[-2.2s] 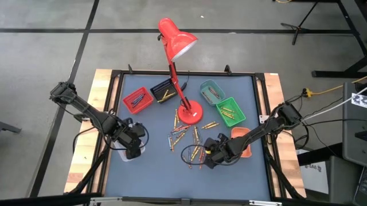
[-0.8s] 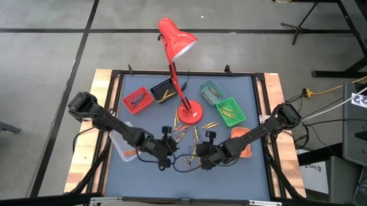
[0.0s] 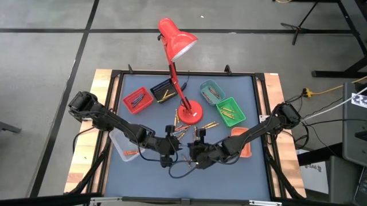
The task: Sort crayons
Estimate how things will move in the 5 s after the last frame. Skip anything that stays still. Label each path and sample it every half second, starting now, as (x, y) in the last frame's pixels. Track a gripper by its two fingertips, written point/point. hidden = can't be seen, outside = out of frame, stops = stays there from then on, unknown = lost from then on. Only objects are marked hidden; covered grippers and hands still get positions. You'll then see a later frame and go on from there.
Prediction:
robot's left gripper: (183, 145)/(182, 149) (185, 145)/(184, 148) (185, 145)/(185, 145) (182, 142)/(182, 143) (175, 120)/(175, 120) (144, 102)/(144, 103) (136, 99)/(136, 99) (136, 96)/(137, 99) (139, 96)/(140, 98) stops
robot's right gripper: (188, 145)/(188, 144) (186, 144)/(186, 144) (186, 144)/(186, 144) (188, 144)/(188, 139) (202, 132)/(202, 127) (207, 130)/(207, 125) (211, 130)/(211, 125) (214, 127)/(214, 122) (212, 130)/(212, 126) stops

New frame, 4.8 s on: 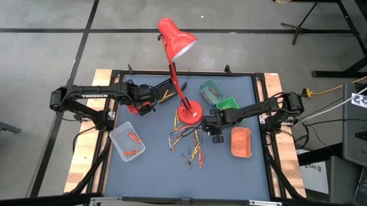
robot's left gripper: (140, 96)/(142, 98) (140, 96)/(142, 98) (140, 96)/(142, 98) (144, 99)/(145, 101) (158, 108)/(159, 111) (162, 121)/(163, 124) (165, 130)/(167, 132) (165, 133)/(167, 135) (165, 135)/(167, 137) (165, 137)/(168, 138) (168, 139)/(170, 140)
robot's right gripper: (212, 131)/(212, 126) (210, 135)/(210, 130) (213, 134)/(212, 130) (213, 134)/(212, 130) (212, 132)/(212, 132) (208, 131)/(208, 130) (213, 124)/(213, 123) (226, 111)/(226, 110) (228, 113)/(228, 112) (225, 113)/(226, 112) (224, 115)/(226, 110)

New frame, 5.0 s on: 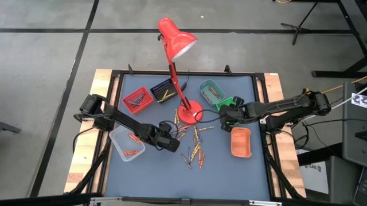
yellow crayon: (179, 139) (183, 142) (184, 143) stops
robot's left gripper: (168, 139)/(170, 140) (167, 139)/(170, 140) (169, 139)/(169, 139) (181, 134)/(181, 134) (200, 126)/(200, 126) (202, 124)/(202, 125) (203, 123)/(203, 123) (203, 122)/(203, 123) (202, 122)/(203, 123) (200, 123)/(201, 126) (198, 124)/(199, 127)
robot's right gripper: (224, 115)/(226, 110) (223, 115)/(225, 110) (215, 121)/(217, 116) (206, 128)/(207, 123) (202, 131)/(202, 126) (198, 131)/(197, 125) (198, 129)/(197, 127) (198, 129)/(198, 127) (198, 128)/(198, 128) (211, 133)/(211, 132) (225, 145)/(225, 144)

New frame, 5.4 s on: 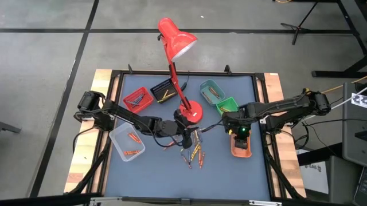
robot's left gripper: (198, 124)/(199, 127) (192, 125)/(193, 129) (179, 132)/(179, 135) (173, 141)/(174, 144) (171, 143)/(172, 146) (171, 144)/(172, 145) (171, 145)/(171, 145) (157, 147)/(157, 148) (129, 141)/(129, 141) (124, 140)/(124, 141) (124, 140)/(124, 142)
robot's right gripper: (238, 146)/(238, 145) (239, 142)/(240, 141) (238, 141)/(239, 136) (237, 140)/(238, 135) (235, 140)/(236, 135) stops

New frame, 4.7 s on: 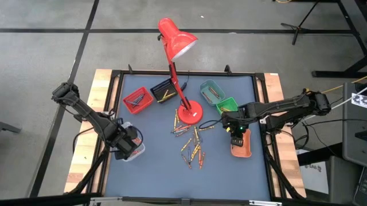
robot's left gripper: (124, 140)/(124, 141) (128, 139)/(129, 141) (147, 137)/(147, 139) (150, 135)/(151, 138) (153, 132)/(154, 134) (160, 131)/(161, 133) (164, 131)/(165, 133) (168, 130)/(169, 132) (169, 127)/(170, 128) (173, 127)/(174, 129) (174, 131)/(175, 133)
robot's right gripper: (233, 140)/(233, 135) (232, 140)/(232, 136) (216, 139)/(216, 134) (209, 129)/(209, 124) (209, 131)/(209, 127) (209, 131)/(209, 129) (210, 131)/(210, 130) (211, 130)/(211, 130) (218, 120)/(218, 119) (232, 111)/(232, 111) (231, 112)/(232, 110)

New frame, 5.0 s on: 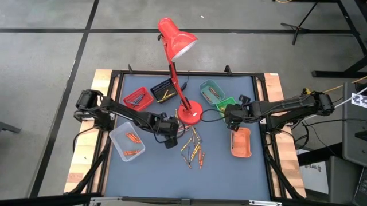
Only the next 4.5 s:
blue crayon: (180, 132) (180, 132) hidden hidden hidden (184, 129) (186, 127) (193, 126) stops
robot's left gripper: (174, 131)/(175, 133) (173, 131)/(173, 133) (173, 130)/(173, 132) (173, 130)/(173, 131) (173, 131)/(173, 132) (173, 131)/(173, 131) (179, 131)/(179, 131) (190, 130)/(190, 130) (194, 128)/(194, 129) (194, 129)/(194, 129)
robot's right gripper: (231, 112)/(232, 110) (231, 113)/(233, 109) (231, 113)/(233, 109) (231, 113)/(233, 109) (230, 113)/(232, 109) (219, 118)/(221, 114) (206, 124)/(206, 120) (200, 125)/(201, 120) (200, 128)/(200, 123) (200, 128)/(200, 126)

